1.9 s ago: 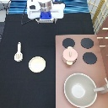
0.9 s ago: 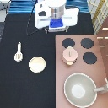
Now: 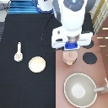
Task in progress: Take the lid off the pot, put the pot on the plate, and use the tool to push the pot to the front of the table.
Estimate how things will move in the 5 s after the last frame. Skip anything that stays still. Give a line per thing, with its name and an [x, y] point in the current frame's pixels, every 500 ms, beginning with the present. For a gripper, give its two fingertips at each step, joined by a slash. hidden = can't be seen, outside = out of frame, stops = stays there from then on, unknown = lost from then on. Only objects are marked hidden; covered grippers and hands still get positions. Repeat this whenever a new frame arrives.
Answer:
pink pot lid: [70, 55] [70, 55] [70, 55] [70, 55] [70, 55] [72, 47] [72, 39] [69, 36] [68, 39] [68, 42] [68, 43]
gripper: [63, 50]/[77, 48] [65, 53]/[78, 52] [65, 55]/[76, 54] [66, 55]/[75, 54] [70, 54]/[71, 54] [72, 47]/[73, 47] [71, 38]/[72, 38] [68, 36]/[69, 35] [68, 40]/[69, 40] [68, 42]/[69, 42] [65, 40]/[73, 39]

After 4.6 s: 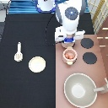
pink pot with cream handles: [70, 56] [70, 56] [70, 56] [70, 56] [70, 56] [70, 56] [70, 56] [69, 54] [69, 54] [67, 53] [66, 53]
brown round toy food: [72, 57] [72, 57] [72, 57] [72, 57] [72, 57] [72, 57] [72, 57] [71, 55] [71, 55] [69, 54] [67, 53]
gripper: [68, 42]/[69, 42] [65, 39]/[73, 38] [63, 39]/[76, 38] [62, 42]/[75, 41] [57, 48]/[70, 48] [56, 56]/[68, 56] [56, 57]/[68, 57] [56, 55]/[67, 56] [59, 55]/[65, 55] [62, 55]/[64, 55] [59, 53]/[61, 53]

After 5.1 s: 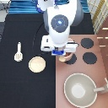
pink pot with cream handles: [65, 52] [52, 52] [40, 52] [36, 56] [35, 61] [36, 63] stops
brown round toy food: [67, 53] [54, 52] [42, 53] [37, 57] [36, 61] [38, 63] [39, 64] [39, 63] [39, 62] [39, 61] [39, 61]
gripper: [57, 52]/[59, 52] [45, 52]/[47, 52] [32, 52]/[34, 52] [26, 55]/[28, 55] [28, 62]/[30, 62] [29, 62]/[31, 62] [31, 63]/[32, 63] [29, 63]/[33, 63] [24, 61]/[35, 61] [19, 54]/[32, 54] [14, 49]/[27, 50]

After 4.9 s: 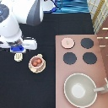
cream slotted spatula: [19, 52] [19, 52] [19, 52] [19, 52] [19, 52] [19, 52] [19, 52] [19, 52] [18, 53] [16, 53] [17, 50]
gripper: [15, 50]/[28, 50] [8, 46]/[22, 47] [6, 42]/[19, 43] [7, 40]/[19, 41] [7, 40]/[18, 40] [11, 44]/[21, 44] [14, 46]/[24, 46] [14, 47]/[25, 46] [16, 46]/[21, 46] [16, 46]/[19, 46] [17, 44]/[20, 44]

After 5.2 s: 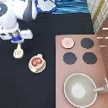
pink pot with cream handles: [37, 64] [37, 64] [37, 64] [37, 64] [37, 65] [36, 69] [35, 75] [35, 81] [35, 82] [35, 82] [34, 87]
cream round plate: [37, 65] [37, 65] [37, 65] [37, 65] [37, 66] [37, 71] [36, 77] [35, 83] [35, 84] [35, 84] [35, 88]
cream slotted spatula: [19, 48] [29, 44] [32, 43] [36, 43] [39, 45] [37, 53] [36, 58] [35, 63] [37, 58] [39, 55] [37, 63]
brown round toy food: [34, 63] [34, 63] [34, 63] [34, 63] [34, 64] [33, 70] [32, 76] [32, 82] [32, 82] [32, 82] [31, 87]
brown round toy food: [39, 61] [39, 61] [39, 61] [39, 61] [39, 62] [38, 67] [37, 72] [36, 78] [37, 80] [37, 79] [36, 83]
gripper: [19, 41]/[22, 41] [28, 37]/[30, 37] [36, 35]/[38, 35] [39, 33]/[41, 33] [38, 38]/[40, 37] [36, 45]/[39, 45] [34, 50]/[37, 50] [33, 54]/[35, 53] [35, 49]/[37, 49] [37, 46]/[39, 46] [35, 54]/[38, 54]

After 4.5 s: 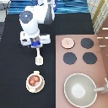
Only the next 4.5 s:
pink pot with cream handles: [35, 82] [34, 87] [33, 91] [32, 94] [32, 96] [32, 97] stops
cream round plate: [35, 84] [35, 88] [34, 93] [33, 95] [33, 97] stops
cream slotted spatula: [39, 55] [37, 63] [36, 71] [35, 72] [35, 72] [36, 69] [37, 65] [38, 61] [39, 58] [40, 57]
brown round toy food: [32, 82] [31, 87] [30, 92] [29, 95] [29, 97] stops
brown round toy food: [37, 79] [36, 83] [35, 88] [34, 91] [34, 93] [34, 94] stops
gripper: [37, 46]/[39, 46] [35, 54]/[38, 54] [34, 62]/[37, 61] [34, 67]/[36, 67] [34, 64]/[36, 63] [33, 60]/[36, 60] [33, 56]/[36, 56] [35, 51]/[38, 51] [37, 48]/[40, 48] [35, 47]/[41, 47]

